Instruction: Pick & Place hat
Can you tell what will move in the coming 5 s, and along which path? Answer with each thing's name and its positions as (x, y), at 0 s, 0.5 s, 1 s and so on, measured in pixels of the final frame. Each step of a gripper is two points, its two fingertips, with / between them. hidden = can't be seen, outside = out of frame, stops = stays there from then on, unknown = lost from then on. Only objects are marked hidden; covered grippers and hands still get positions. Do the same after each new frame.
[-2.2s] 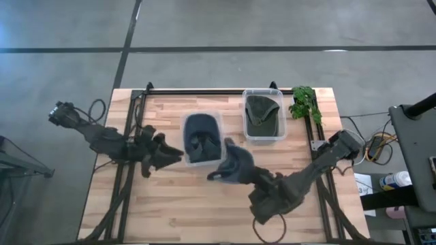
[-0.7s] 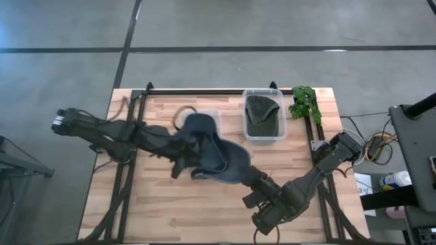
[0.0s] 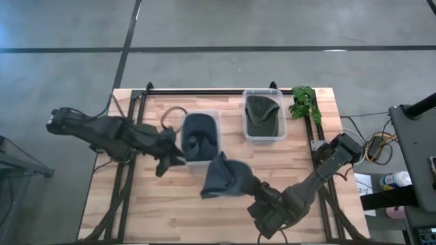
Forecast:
blue baseball cap: (228, 178) (228, 187) (228, 196) (227, 196) (226, 194) (225, 193) (225, 192) (225, 192) (222, 198) stops
navy baseball cap: (200, 137) (200, 136) (200, 134) (198, 132) (199, 130) (200, 127) (209, 121) stops
clear plastic bin: (202, 138) (202, 136) (202, 133) (198, 129) (199, 128) (200, 125) (211, 119) stops
robot's left gripper: (185, 154)/(185, 161) (197, 185)/(196, 192) (215, 194)/(214, 201) (204, 182)/(204, 189) (188, 156)/(190, 162) (183, 134)/(185, 141) (186, 125)/(189, 131) (197, 171)/(196, 178) (207, 193)/(205, 201) (216, 200)/(215, 207) (217, 200)/(216, 207)
robot's right gripper: (245, 181)/(244, 181) (243, 198)/(243, 198) (243, 200)/(243, 200) (242, 199)/(242, 199) (242, 199)/(242, 199) (241, 198)/(241, 198) (241, 196)/(241, 196) (240, 197)/(240, 196) (236, 201)/(236, 201) (234, 203)/(234, 203) (241, 207)/(239, 202)

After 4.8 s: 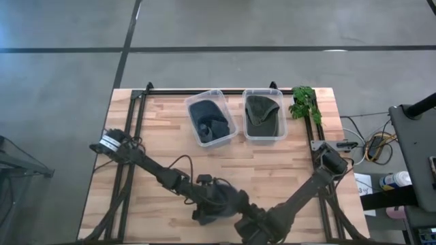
blue baseball cap: (219, 201) (222, 201) (222, 201) (213, 203) (211, 203) (211, 203) (214, 203) (216, 194) (218, 178) (221, 140) (222, 113)
robot's left gripper: (218, 201)/(216, 208) (215, 199)/(214, 206) (207, 201)/(208, 208) (195, 208)/(197, 214) (198, 203)/(201, 207) (199, 203)/(202, 208) (202, 206)/(205, 211) (205, 205)/(206, 212) (204, 192)/(205, 199) (188, 147)/(188, 152) (180, 121)/(183, 125)
robot's right gripper: (235, 205)/(234, 203) (253, 215)/(257, 206) (244, 220)/(250, 219) (233, 216)/(238, 216) (232, 209)/(236, 211) (231, 214)/(235, 216) (224, 204)/(228, 206) (224, 196)/(224, 196) (225, 174)/(225, 173) (228, 135)/(228, 135) (229, 101)/(230, 101)

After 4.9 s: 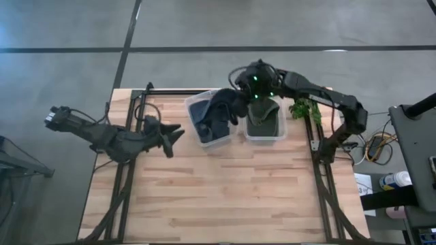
blue baseball cap: (223, 110) (217, 120) (214, 121) (215, 122) stops
robot's left gripper: (179, 125)/(182, 129) (189, 118)/(193, 121) (202, 119)/(206, 121) (205, 120)/(210, 122) (204, 120)/(208, 122) (196, 126)/(200, 130) (204, 122)/(207, 126) (199, 117)/(201, 122) (199, 118)/(201, 122) (201, 129)/(202, 133) (205, 143)/(204, 148)
robot's right gripper: (230, 101)/(230, 101) (222, 115)/(222, 115) (216, 108)/(216, 108) (217, 111)/(218, 108) (215, 98)/(217, 92) (225, 106)/(228, 99) (220, 107)/(223, 100) (227, 117)/(230, 108) (252, 128)/(256, 123) (265, 156)/(262, 147) (270, 168)/(264, 158)

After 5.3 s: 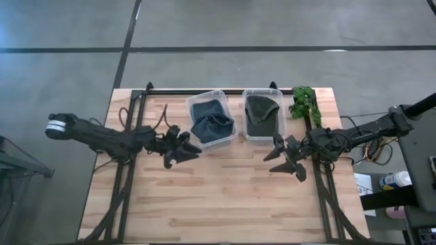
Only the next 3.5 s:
robot's left gripper: (200, 149)/(197, 153) (190, 149)/(187, 153) (186, 145)/(183, 150) (182, 148)/(179, 152) (175, 147)/(172, 151) (162, 141)/(157, 145) (160, 140)/(155, 145) (172, 144)/(171, 151)
robot's right gripper: (269, 171)/(263, 162) (271, 159)/(267, 151) (271, 162)/(268, 154) (272, 165)/(270, 157) (277, 151)/(275, 143) stops

